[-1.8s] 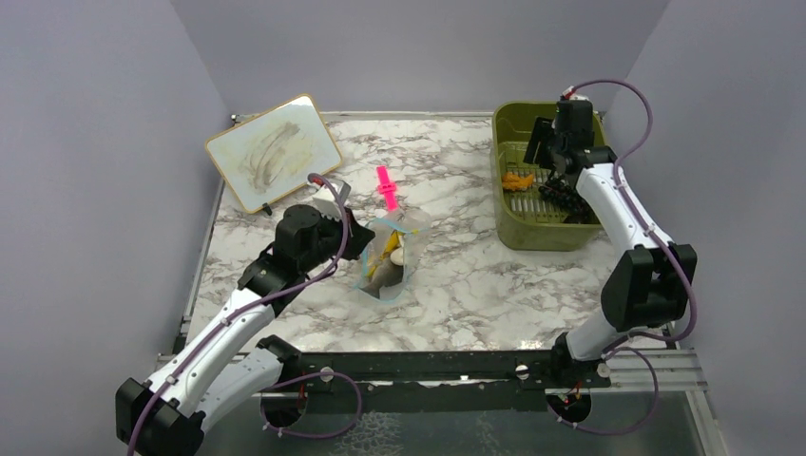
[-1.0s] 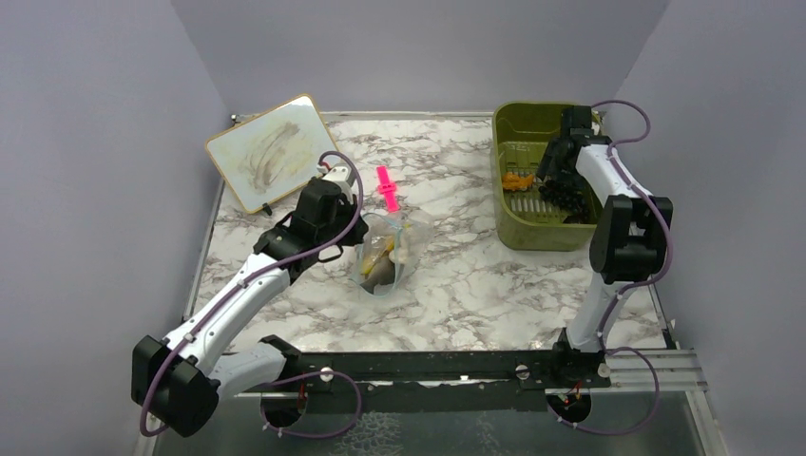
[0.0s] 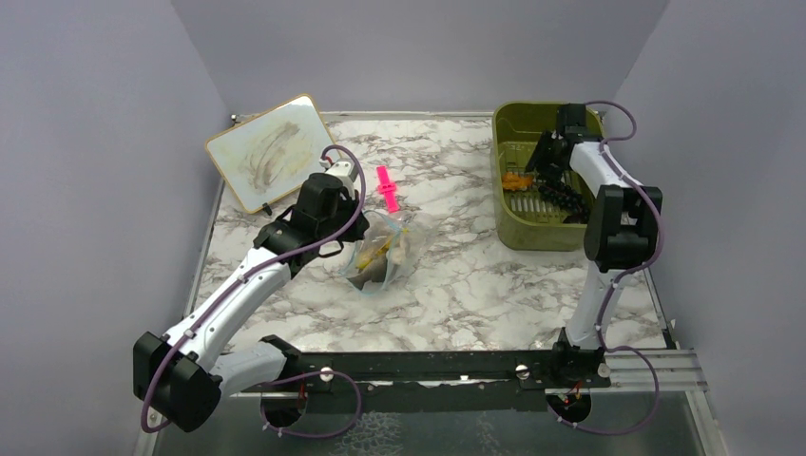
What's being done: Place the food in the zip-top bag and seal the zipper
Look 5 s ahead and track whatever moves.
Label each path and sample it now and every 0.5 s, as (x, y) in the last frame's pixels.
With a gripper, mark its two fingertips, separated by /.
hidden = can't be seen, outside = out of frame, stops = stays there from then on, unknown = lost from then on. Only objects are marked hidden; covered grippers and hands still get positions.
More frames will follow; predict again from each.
clear zip-top bag: (383, 251) (382, 251) (382, 251) (382, 251) (378, 248) (375, 245) (383, 244) (394, 244) (399, 244) stops
orange food piece: (518, 181) (518, 182) (518, 182) (518, 183) (510, 171) (502, 159) (474, 185) (437, 225) (425, 234) (413, 243) (405, 255)
grey toy fish: (370, 272) (370, 272) (369, 272) (369, 272) (366, 267) (363, 262) (375, 261) (393, 262) (400, 263) (408, 264) (410, 265)
white food piece: (395, 254) (395, 254) (395, 254) (394, 254) (389, 251) (384, 247) (392, 245) (404, 243) (413, 246) (423, 249) (423, 249)
robot's left gripper: (367, 223)/(367, 223) (367, 222)/(367, 222) (367, 222)/(367, 222) (367, 222)/(367, 222) (364, 218)/(364, 218) (358, 209)/(358, 209) (386, 220)/(386, 220) (400, 219)/(400, 219) (407, 213)/(407, 213) stops
robot's right gripper: (528, 171)/(539, 177) (526, 174)/(536, 179) (528, 176)/(533, 178) (531, 175)/(533, 176) (541, 152)/(543, 153) (522, 139)/(524, 140) (495, 157)/(497, 157) (446, 201)/(448, 200) (417, 228)/(419, 227) (417, 224)/(420, 223) (415, 223)/(425, 218)

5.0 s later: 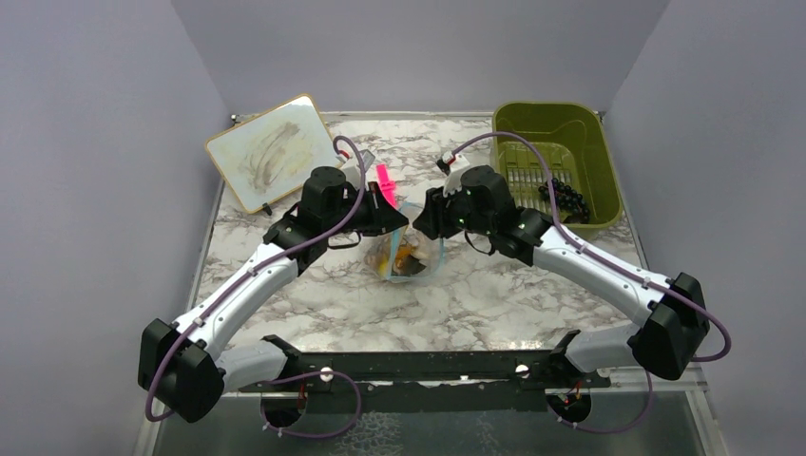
clear zip-top bag: (404, 244) (404, 251) (403, 258) stops
grey toy fish: (411, 265) (406, 268) (402, 272) (400, 274) (399, 275) stops
white food piece: (423, 249) (421, 254) (419, 258) (419, 260) stops
robot's left gripper: (408, 219)/(408, 219) (408, 226)/(408, 226) (402, 236)/(402, 236) stops
robot's right gripper: (414, 224)/(425, 219) (412, 230)/(427, 221) (429, 203)/(452, 193) (479, 156)/(507, 154) (519, 175)/(550, 168) (516, 199)/(550, 191) (527, 211)/(557, 203) (544, 170)/(561, 166) (524, 196)/(559, 192) (530, 205)/(546, 204) (535, 169)/(542, 168)

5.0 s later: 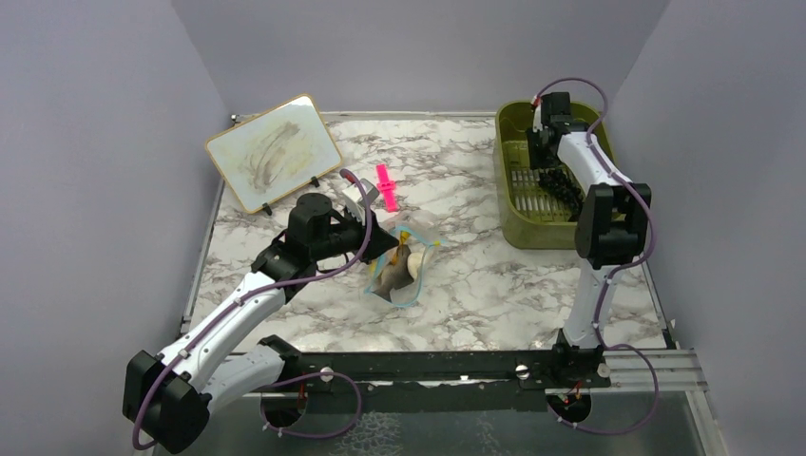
clear zip-top bag: (402, 262) (401, 262) (402, 264) (403, 264) (404, 259) (404, 252) (404, 245) stops
bunch of dark grapes: (562, 189) (562, 189) (562, 189) (562, 189) (562, 189) (562, 188) (562, 188) (559, 185) (553, 180) (549, 180) (545, 181)
green plastic bin: (559, 173) (559, 173) (559, 173) (559, 173) (559, 173) (559, 173) (559, 173) (555, 171) (548, 169) stops
robot's left gripper: (399, 240)/(399, 240) (397, 238)/(397, 238) (396, 242)/(396, 242) (399, 239)/(399, 239) (401, 236)/(401, 236) (401, 232)/(401, 232) (404, 220)/(404, 220) stops
robot's right gripper: (535, 168)/(542, 167) (531, 162)/(551, 161) (546, 162)/(574, 173) (548, 159)/(571, 179) (550, 170)/(565, 195) (554, 168)/(561, 192) (554, 170)/(561, 193) (550, 170)/(556, 182) (535, 157)/(548, 174) (542, 154)/(547, 185) (546, 160)/(545, 188)

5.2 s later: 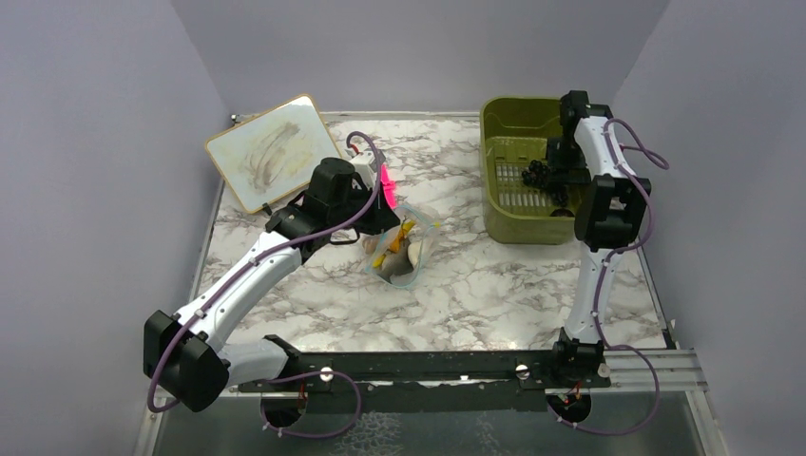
clear zip-top bag: (401, 244) (400, 244) (399, 243) (400, 243) (401, 244) (404, 246) (405, 246) (405, 246) (402, 241) (405, 236) (411, 224)
orange food piece: (398, 241) (398, 240) (397, 238) (397, 239) (397, 242) (395, 246) hidden hidden (399, 236) (400, 233) (407, 227)
bunch of dark grapes: (544, 181) (544, 181) (544, 181) (544, 181) (544, 181) (544, 181) (544, 183) (544, 181) (547, 150) (523, 157) (484, 181)
yellow banana: (392, 246) (392, 245) (392, 245) (391, 245) (391, 248) (388, 251) (385, 251) (384, 252) (395, 241) (399, 234) (403, 231)
grey toy fish: (395, 262) (395, 262) (395, 261) (396, 261) (397, 263) (398, 262) (400, 260) (403, 261) (402, 258) (404, 253) (412, 244)
white food piece: (414, 252) (414, 251) (413, 251) (414, 251) (415, 253) (418, 252) (421, 249) (421, 249) (418, 246) (418, 243) (426, 233)
robot's left gripper: (399, 220)/(399, 220) (399, 219)/(399, 219) (398, 218)/(398, 218) (398, 217)/(398, 217) (401, 220)/(401, 220) (404, 221)/(404, 221) (406, 219)/(406, 219) (403, 222)/(403, 222) (403, 211)/(403, 211) (406, 204)/(406, 204) (408, 189)/(408, 189)
robot's right gripper: (547, 163)/(546, 188) (549, 174)/(549, 181) (552, 165)/(553, 166) (540, 134)/(550, 139) (529, 159)/(546, 150) (527, 171)/(542, 158) (526, 170)/(532, 165) (528, 162)/(530, 160) (544, 123)/(548, 120) (523, 129)/(526, 126) (487, 153)/(489, 149)

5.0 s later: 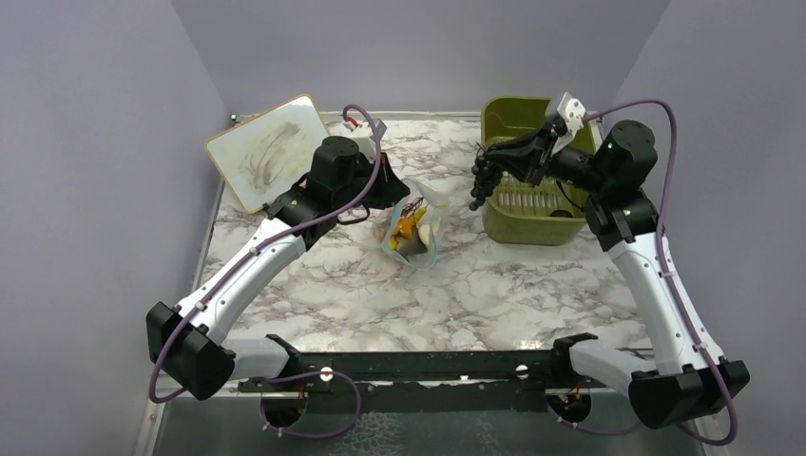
clear zip-top bag: (411, 224) (405, 230) (407, 233) (410, 235) (414, 238) (409, 241) (402, 244) (401, 248) (401, 253) (396, 255) (392, 258)
orange food piece: (407, 227) (402, 233) (404, 234) (405, 235) (405, 239) (404, 239) (402, 238) (398, 240) (395, 243) (389, 246) (384, 250)
bunch of dark grapes: (484, 181) (455, 218) (425, 241) (416, 250) (421, 252) (417, 257) (411, 263) (402, 268) (392, 274) (386, 277) (380, 281)
yellow banana: (403, 231) (396, 236) (393, 239) (393, 243) (394, 248) (390, 248) (385, 248) (384, 249) (383, 249) (378, 251) (373, 254)
grey toy fish: (412, 244) (406, 250) (408, 252) hidden hidden hidden (404, 256) (401, 260) (397, 264) (392, 267) (386, 269)
white food piece: (426, 233) (419, 237) (419, 237) hidden hidden hidden (421, 239) (420, 244) (418, 249) (413, 253) (408, 256)
robot's left gripper: (408, 189)/(408, 189) (408, 195)/(408, 195) (412, 198)/(412, 198) (413, 203)/(413, 203) (412, 204)/(412, 204) (411, 207)/(411, 207) (407, 211)/(407, 211) (397, 222)/(397, 222) (392, 230)/(392, 230) (389, 233)/(389, 233) (383, 232)/(383, 232)
robot's right gripper: (487, 152)/(489, 148) (457, 197)/(458, 192) (414, 221)/(414, 216) (411, 229)/(412, 225) (415, 223)/(417, 219) (415, 232)/(423, 211) (423, 213)/(441, 189) (442, 187)/(470, 164) (481, 204)/(499, 185) (489, 214)/(493, 210) (472, 186)/(475, 185)

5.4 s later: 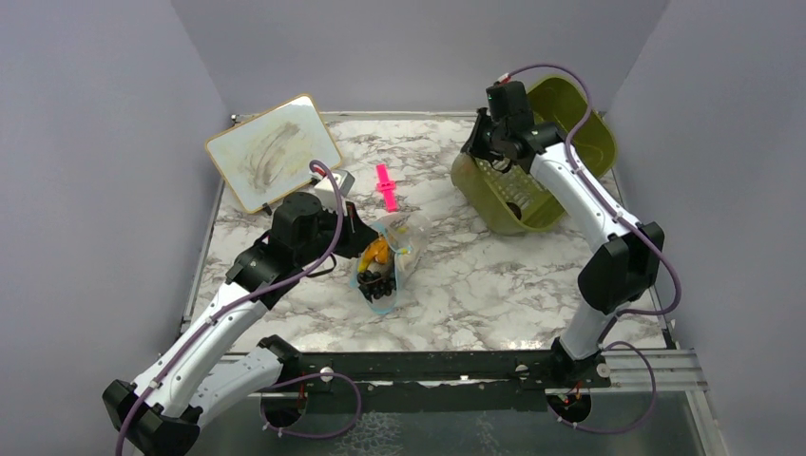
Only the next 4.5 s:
orange food piece: (379, 253) (380, 252) (381, 251) (382, 250) (384, 249) (386, 246) (387, 244) stops
bunch of dark grapes: (375, 283) (377, 283) (378, 283) (379, 282) (381, 281) (387, 278) (393, 275) (396, 270) stops
green plastic bin: (535, 157) (530, 173) (524, 189) (518, 204) (514, 217) (520, 204) (530, 183) (536, 170) stops
dark round fruit: (513, 210) (499, 217) (485, 223) (471, 229) (460, 234) (468, 216) (482, 186) (488, 174) (487, 168) (485, 160)
grey toy fish: (382, 271) (382, 270) (383, 268) (384, 267) (385, 265) (388, 260) (391, 256) stops
white food piece: (403, 260) (404, 259) (404, 259) (405, 259) (406, 257) (408, 252) (409, 247) stops
robot's left gripper: (377, 233)/(377, 233) (375, 234)/(375, 234) (376, 235)/(376, 235) (379, 227)/(379, 227) (384, 225)/(384, 225) (389, 224)/(389, 224) (395, 224)/(395, 224) stops
robot's right gripper: (463, 151)/(466, 153) (467, 133)/(470, 137) (465, 140)/(465, 147) (469, 140)/(484, 154) (482, 150)/(506, 135) (504, 163)/(512, 153) (545, 133)/(548, 131) (568, 124)/(571, 123) (574, 139)/(577, 139) (573, 142)/(576, 142)

